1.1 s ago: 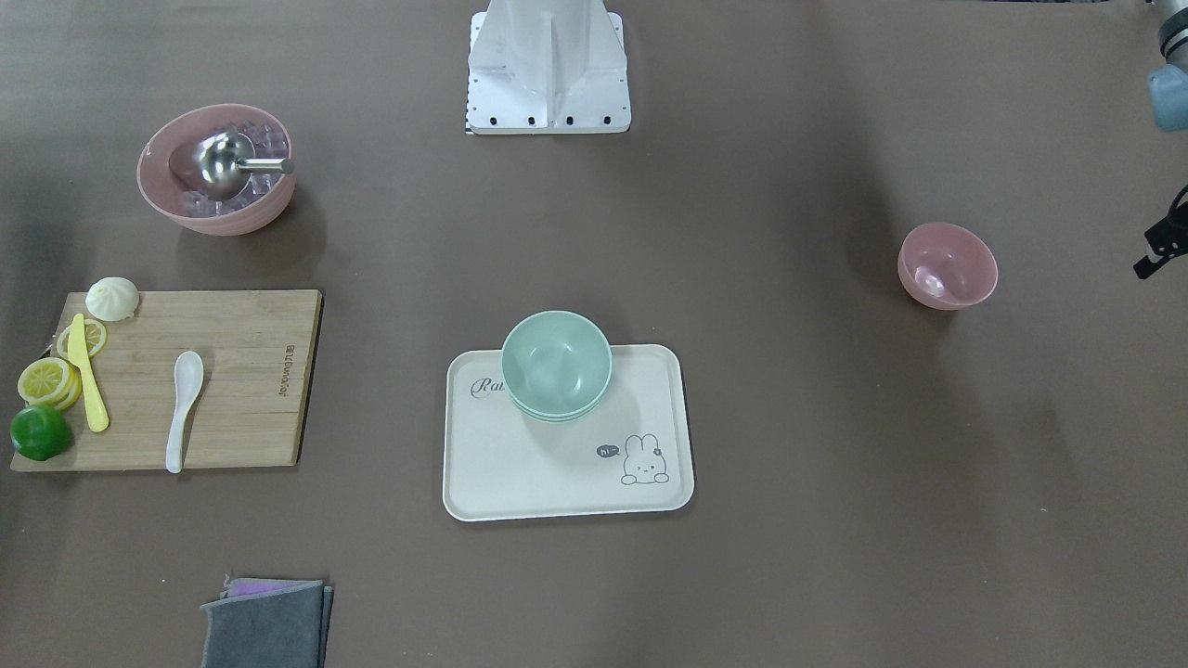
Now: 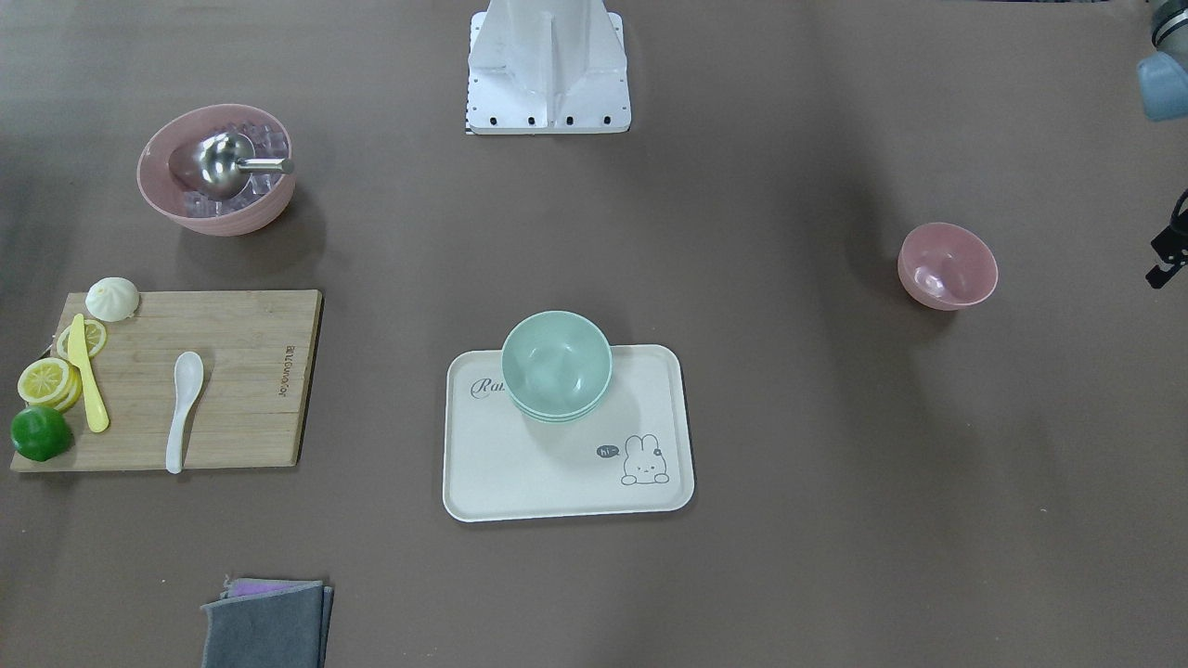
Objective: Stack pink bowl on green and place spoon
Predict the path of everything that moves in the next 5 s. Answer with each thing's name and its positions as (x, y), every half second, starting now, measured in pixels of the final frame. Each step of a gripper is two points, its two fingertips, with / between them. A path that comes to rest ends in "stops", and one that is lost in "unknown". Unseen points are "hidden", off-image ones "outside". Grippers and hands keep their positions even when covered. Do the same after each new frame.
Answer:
small pink bowl: (947, 265) (947, 265) (947, 265) (947, 265) (947, 265) (947, 265) (907, 277) (826, 302) (729, 320) (619, 333) (571, 343)
robot's left gripper: outside/(1150, 288) outside/(1140, 282) outside/(1128, 272) (1152, 273)/(1094, 272) (1110, 287)/(1051, 283) (1029, 284)/(978, 276) (989, 280)/(964, 275) (907, 299)/(905, 299) (734, 334)/(731, 333) (647, 338)/(644, 338) (620, 335)/(617, 335)
robot's right gripper: outside outside outside outside (119, 361)/(48, 369) (202, 368)/(133, 376) (221, 376)/(152, 383) (228, 391)/(159, 397) (229, 401)/(160, 406) (217, 420)/(156, 421) (201, 429)/(181, 429)

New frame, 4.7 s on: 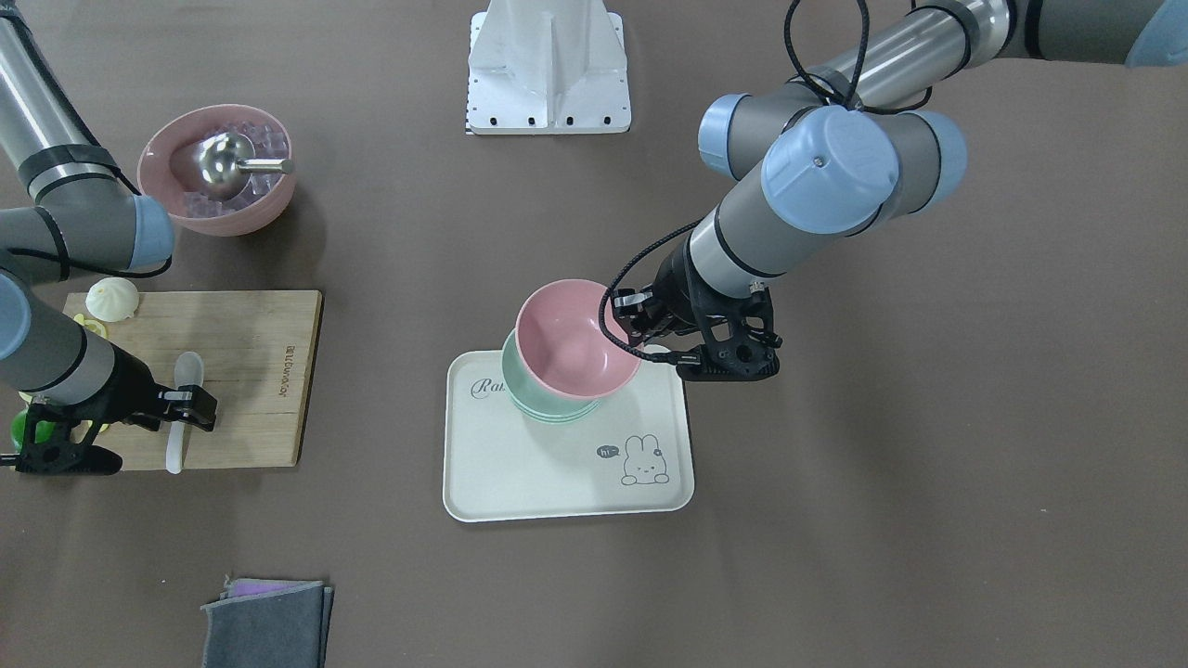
small pink bowl: (577, 338) (567, 346) (557, 354) stops
white spoon: (184, 405) (206, 410) (236, 414) (369, 388) (503, 362) (558, 363) (556, 384) stops
robot's left gripper: (638, 338)/(635, 338) (611, 332)/(608, 332) (640, 356)/(606, 350) (819, 337)/(761, 324) (929, 322)/(875, 305) (937, 324)/(883, 306) (971, 328)/(917, 311) (1109, 328)/(1048, 307) outside/(1179, 291) outside outside
robot's right gripper: (213, 424)/(160, 424) (195, 431)/(188, 431) (246, 440)/(241, 440) (423, 420)/(418, 418) (558, 384)/(553, 382) (516, 359)/(485, 353) (422, 367)/(357, 355) (102, 389)/(29, 390) outside outside outside

